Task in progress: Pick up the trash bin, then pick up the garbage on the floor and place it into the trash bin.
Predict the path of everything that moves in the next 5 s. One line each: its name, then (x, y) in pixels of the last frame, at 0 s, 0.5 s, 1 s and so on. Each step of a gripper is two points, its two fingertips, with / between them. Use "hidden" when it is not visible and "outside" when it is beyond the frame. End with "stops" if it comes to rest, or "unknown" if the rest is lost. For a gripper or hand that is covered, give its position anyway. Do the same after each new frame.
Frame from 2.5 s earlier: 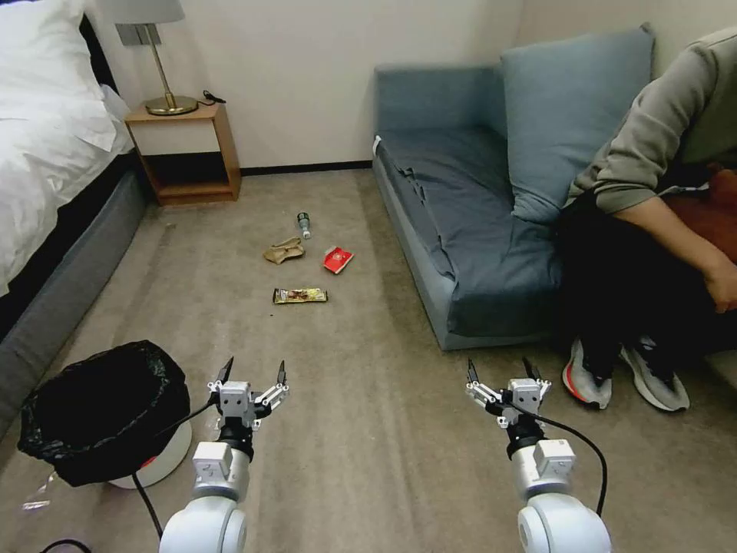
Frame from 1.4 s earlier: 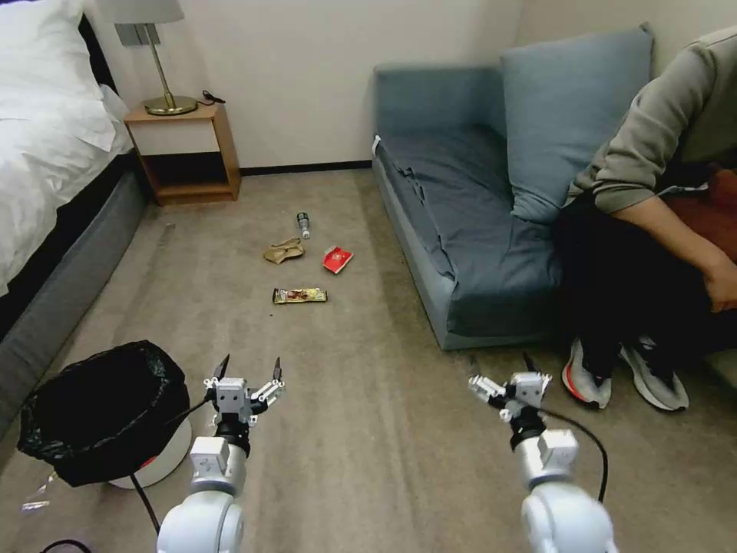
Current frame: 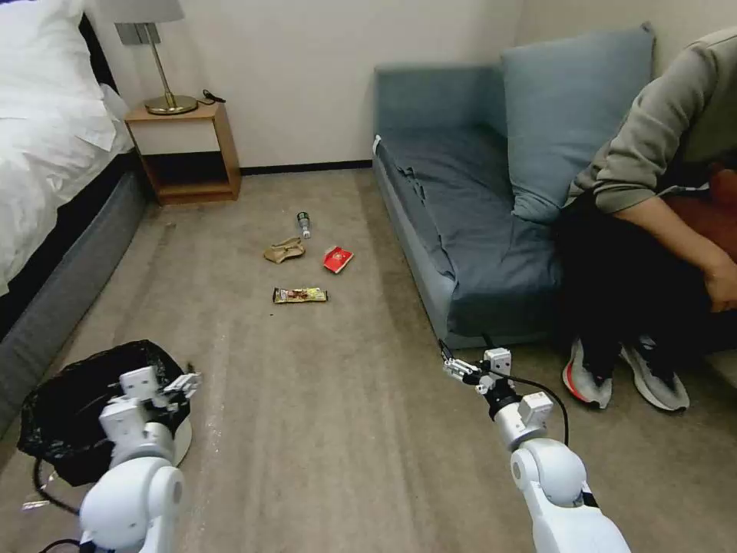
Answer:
white trash bin with black liner: (106, 415) (106, 415) (106, 415) (106, 415) (106, 415) (106, 416) (120, 414) (122, 412) (171, 390) (205, 363) (216, 359)
robot's left gripper: (133, 385)/(191, 366) (45, 441)/(105, 394) (36, 459)/(95, 411) (15, 477)/(73, 426) (25, 473)/(79, 425) (38, 477)/(74, 443) (58, 458)/(65, 452) (65, 448)/(68, 445) (106, 394)/(108, 393) (137, 354)/(140, 353) (153, 350)/(156, 349)
robot's right gripper: (482, 334)/(440, 342) (480, 331)/(438, 339) (487, 333)/(444, 340) (484, 334)/(442, 339) (486, 333)/(443, 339) (485, 337)/(443, 342) (487, 338)/(444, 342) (486, 337)/(444, 341) (487, 332)/(444, 334) (490, 325)/(446, 325) (478, 322)/(435, 326)

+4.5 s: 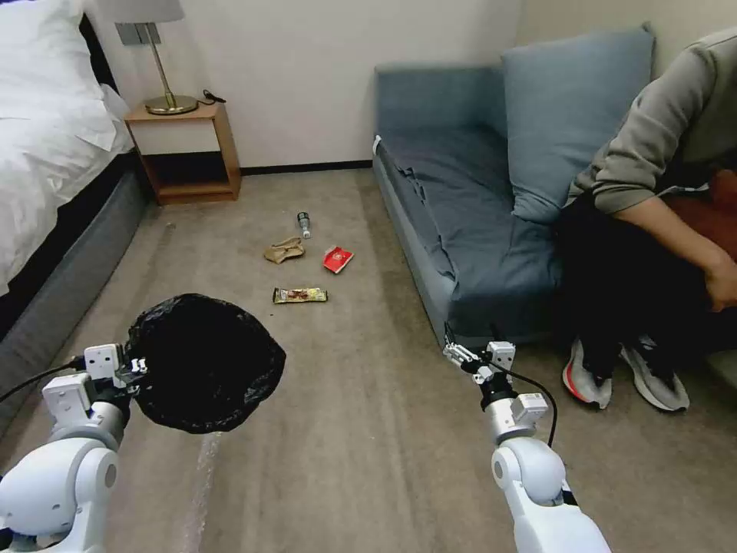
yellow and brown snack wrapper: (301, 296) (301, 296) (301, 296) (301, 296) (300, 297) (300, 302) (299, 307) (298, 313) (297, 320) (295, 329) (293, 338)
robot's left gripper: (137, 354)/(140, 353) (153, 350)/(156, 349) (146, 355)/(149, 355) (148, 357)/(151, 356) (144, 363)/(147, 362) stops
robot's right gripper: (490, 325)/(446, 325) (478, 322)/(435, 326) (470, 326)/(428, 333) (474, 328)/(432, 335) (475, 329)/(434, 336) (475, 330)/(434, 337) (469, 330)/(428, 340) (461, 331)/(420, 342) (452, 333)/(411, 346) (432, 338)/(392, 355) (419, 347)/(379, 366)

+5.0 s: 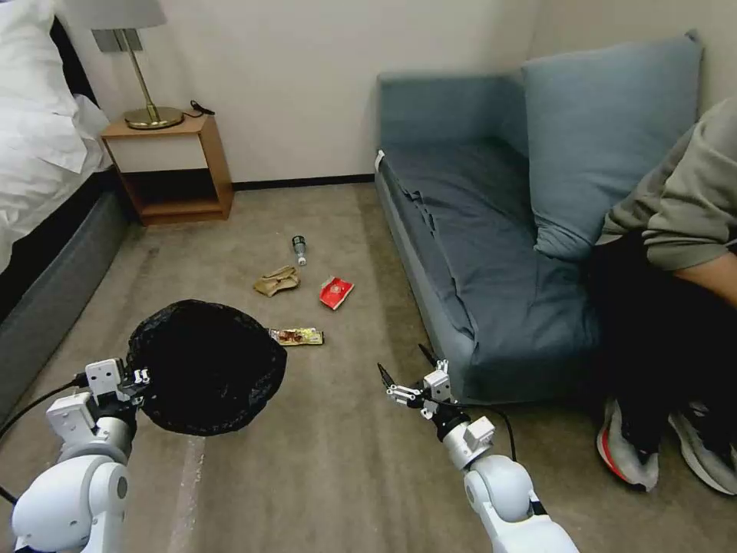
white trash bin with black liner: (206, 368) (205, 363) (203, 359) (201, 356) (201, 353) (202, 349) (203, 346) (204, 345) (201, 346) stops
yellow and brown snack wrapper: (293, 338) (291, 347) (289, 356) (287, 366) (286, 377) (297, 385) (302, 395) (300, 407) (297, 420) (294, 433) (294, 447)
robot's left gripper: (140, 362)/(142, 362) (137, 359)/(140, 359) (138, 355)/(141, 355) (135, 353)/(138, 353) (131, 347)/(134, 347) (134, 347)/(137, 346) (136, 340)/(138, 339) (136, 340)/(139, 339) (134, 342)/(137, 341) stops
robot's right gripper: (419, 347)/(379, 366) (412, 347)/(373, 368) (413, 348)/(374, 368) (412, 348)/(372, 368) (411, 347)/(371, 367) (412, 347)/(372, 368) (412, 347)/(373, 367) (412, 346)/(372, 366) (403, 343)/(363, 364) (386, 345)/(347, 369) (372, 352)/(334, 378)

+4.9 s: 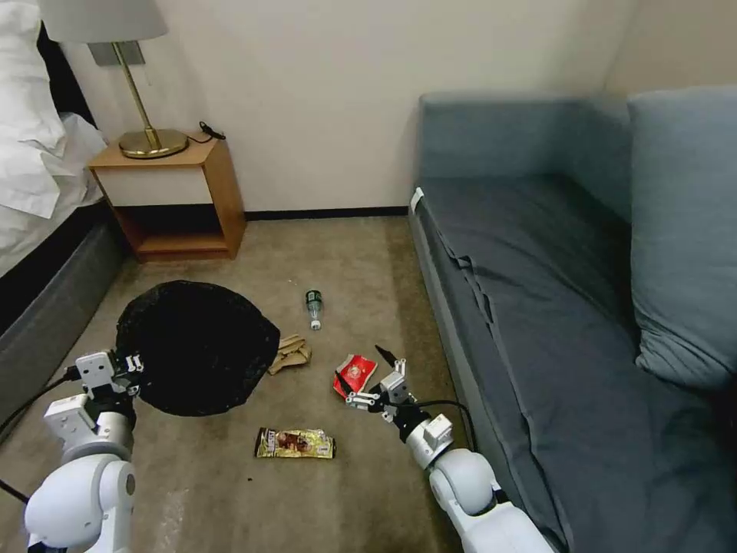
yellow and brown snack wrapper: (295, 444) (290, 459) (288, 473) (286, 487) (286, 495) stops
robot's right gripper: (376, 349)/(337, 374) (352, 370)/(316, 401) (343, 383)/(307, 415) (343, 376)/(307, 408) (341, 357)/(304, 389) (329, 344)/(295, 381) (325, 345)/(302, 388) (316, 391)/(307, 438) (298, 439)/(299, 489) (307, 455)/(311, 502) (306, 463)/(309, 510)

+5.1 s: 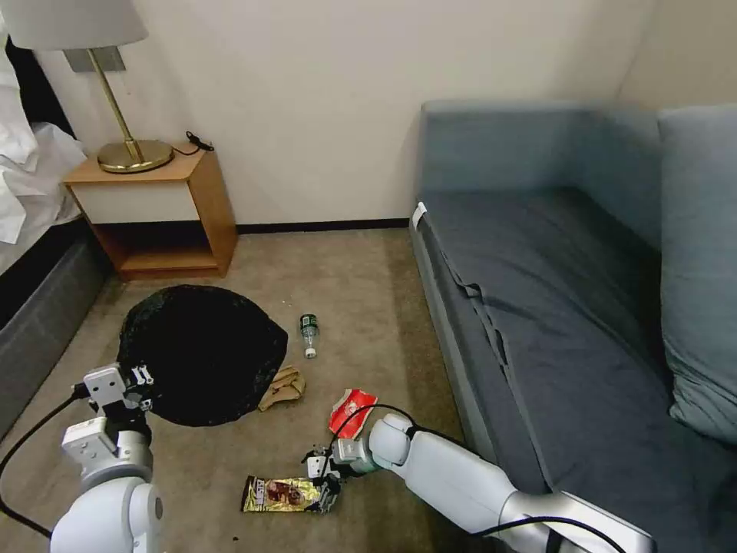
yellow and brown snack wrapper: (286, 495) (286, 495) (286, 495) (285, 495) (283, 490) (283, 480) (283, 470) (289, 448) (299, 417) (310, 386) (323, 353)
robot's right gripper: (304, 463)/(307, 510) (305, 469)/(308, 516) (304, 472)/(306, 519) (306, 471)/(307, 518) (307, 481)/(308, 506) (309, 488)/(309, 488) (308, 483)/(308, 483) (308, 473)/(308, 474) (313, 457)/(313, 457) (325, 411)/(325, 411) (336, 376)/(336, 376)

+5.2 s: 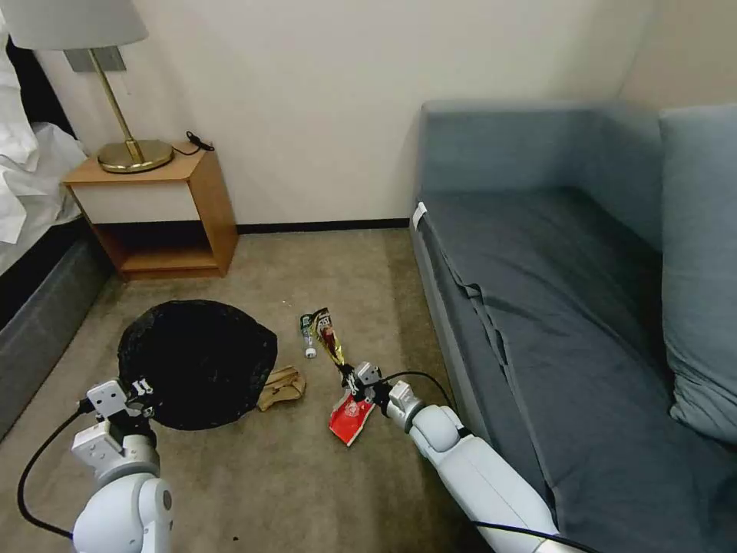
white trash bin with black liner: (197, 365) (201, 367) (204, 368) (208, 368) (214, 364) (220, 362) stops
yellow and brown snack wrapper: (329, 339) (315, 324) (301, 309) (274, 289) (241, 275) (213, 288) (187, 307) (173, 319) stops
robot's left gripper: (132, 371)/(134, 370) (133, 378)/(136, 377) (141, 378)/(143, 377) (147, 378)/(149, 376) (153, 375)/(156, 373) (158, 375)/(160, 373) (165, 374)/(167, 373) stops
robot's right gripper: (337, 367)/(337, 367) (328, 353)/(328, 353) (311, 344)/(311, 344) (286, 326)/(286, 326) (257, 308)/(257, 308) (213, 330)/(213, 330) (196, 349)/(196, 349) (195, 356)/(195, 356) (200, 359)/(200, 359) (204, 357)/(203, 357) (208, 349)/(199, 361)

